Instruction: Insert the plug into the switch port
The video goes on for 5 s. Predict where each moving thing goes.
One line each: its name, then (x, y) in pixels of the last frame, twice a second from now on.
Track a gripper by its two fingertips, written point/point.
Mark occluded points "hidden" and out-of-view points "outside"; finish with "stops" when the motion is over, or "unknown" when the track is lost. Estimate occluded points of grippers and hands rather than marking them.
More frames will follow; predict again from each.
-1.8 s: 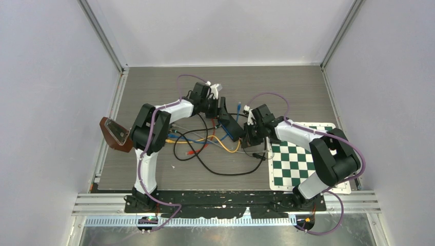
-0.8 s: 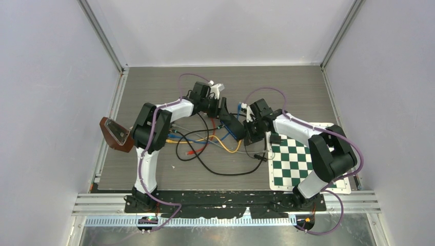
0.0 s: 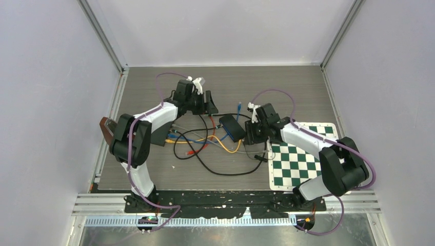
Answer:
robot's left gripper: (208, 111)/(217, 111) (207, 112)/(216, 111) (207, 112)/(216, 111) (209, 112)/(218, 112) (214, 114)/(222, 113) (219, 114)/(225, 113) (221, 113)/(227, 112) (223, 115)/(228, 114) stops
robot's right gripper: (245, 143)/(251, 142) (241, 144)/(245, 143) (242, 146)/(245, 146) (243, 144)/(244, 144) (244, 146)/(245, 146) (242, 143)/(243, 143) stops

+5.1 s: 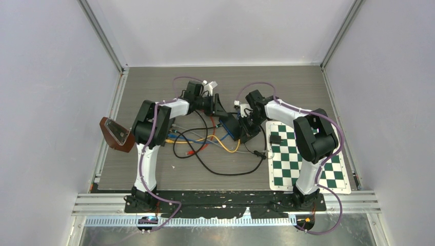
small black network switch with blue ports: (231, 126) (233, 126) (233, 125) (231, 122) (229, 121) (229, 121) (229, 121) (229, 121) (229, 121) (226, 115) (223, 111)
black power adapter: (275, 139) (275, 139) (275, 139) (275, 139) (275, 139) (275, 139) (275, 139) (274, 130) (266, 97) (263, 88) (260, 92)
robot's left gripper: (225, 116)/(228, 115) (228, 117)/(231, 118) (229, 117)/(232, 117) (215, 109)/(221, 108) (207, 96)/(215, 96) (201, 100)/(210, 100) (201, 101)/(209, 101) (199, 102)/(207, 102) (192, 105)/(201, 104) (179, 107)/(190, 107) (167, 114)/(180, 116)
robot's right gripper: (242, 142)/(243, 142) (245, 139)/(246, 139) (247, 139)/(248, 139) (244, 124)/(254, 119) (260, 126)/(275, 127) (267, 131)/(282, 135) (269, 135)/(283, 140) (272, 129)/(282, 131) (265, 93)/(276, 94) (261, 78)/(270, 78) (259, 84)/(276, 86)

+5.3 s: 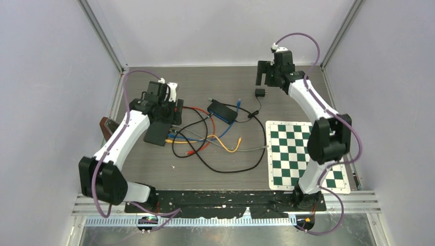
robot's left gripper: (167, 120)/(181, 122) (176, 125)/(186, 126) (180, 120)/(190, 120) (171, 107)/(181, 105) (168, 119)/(178, 116) (173, 119)/(183, 115) (190, 125)/(200, 122) (191, 125)/(200, 122) (184, 113)/(192, 109) (192, 124)/(200, 120) (199, 128)/(207, 125)
robot's right gripper: (257, 82)/(275, 82) (236, 102)/(250, 103) (232, 105)/(246, 105) (220, 118)/(225, 118) (211, 122)/(215, 121) (215, 123)/(215, 123) (225, 123)/(225, 123) (220, 125)/(225, 124) (218, 125)/(223, 124) (216, 124)/(219, 124) (223, 133)/(223, 133)

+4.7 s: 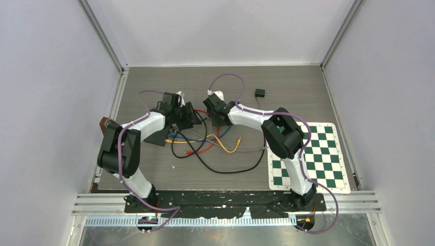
robot's left gripper: (193, 126)/(200, 122) (202, 129)/(210, 126) (209, 124)/(217, 122) (211, 127)/(217, 124) (211, 121)/(218, 119) (203, 125)/(209, 123) (186, 122)/(193, 118) (185, 124)/(192, 121) (183, 124)/(190, 121) stops
robot's right gripper: (217, 125)/(218, 125) (224, 135)/(224, 135) (223, 134)/(226, 133) (227, 124)/(231, 124) (225, 120)/(229, 119) (223, 123)/(228, 122) (216, 125)/(220, 123) (217, 126)/(221, 125) (213, 119)/(218, 117) stops

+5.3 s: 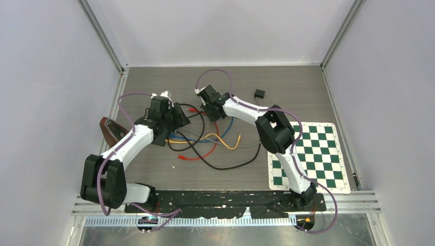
red ethernet cable: (203, 135) (207, 144) (211, 147) (211, 147) (211, 146) (211, 145) (211, 145) (211, 145) (209, 143) (208, 135) (208, 132)
robot's left gripper: (182, 124)/(189, 121) (197, 126)/(204, 123) (198, 123)/(205, 120) (189, 119)/(196, 115) (182, 120)/(188, 116) (182, 120)/(189, 116) (180, 119)/(187, 115) (178, 119)/(185, 116) (189, 111)/(196, 110) (201, 100)/(204, 105) (205, 92)/(207, 100)
robot's right gripper: (213, 121)/(213, 120) (219, 132)/(220, 132) (229, 134)/(229, 134) (216, 125)/(221, 122) (209, 124)/(213, 121) (210, 122)/(211, 121) (209, 120)/(213, 116) (208, 120)/(212, 116) (211, 120)/(213, 119) (218, 103)/(219, 102) (216, 98)/(217, 96)

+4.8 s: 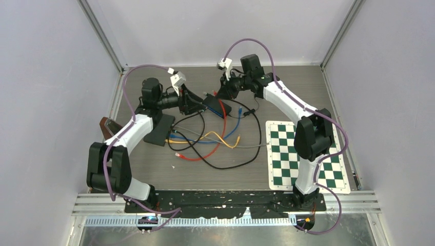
red ethernet cable: (207, 132) (208, 132) (208, 132) (208, 132) (209, 130) (211, 119) (204, 112) (196, 104) (192, 98) (192, 75) (196, 72)
robot's left gripper: (202, 100)/(205, 106) (209, 87)/(209, 95) (212, 86)/(211, 94) (215, 90)/(214, 96) (216, 92)/(215, 93) (211, 77)/(212, 78) (192, 71)/(194, 72) (166, 58)/(167, 58) (157, 67)/(158, 65) (143, 58)/(144, 57) (150, 51)/(151, 51)
robot's right gripper: (216, 97)/(217, 96) (216, 100)/(217, 98) (215, 101)/(216, 99) (216, 100)/(216, 98) (216, 98)/(218, 93) (232, 70)/(251, 62) (227, 75)/(244, 64) (222, 79)/(237, 67) (214, 85)/(227, 68) (210, 85)/(223, 66) (211, 95)/(223, 78)

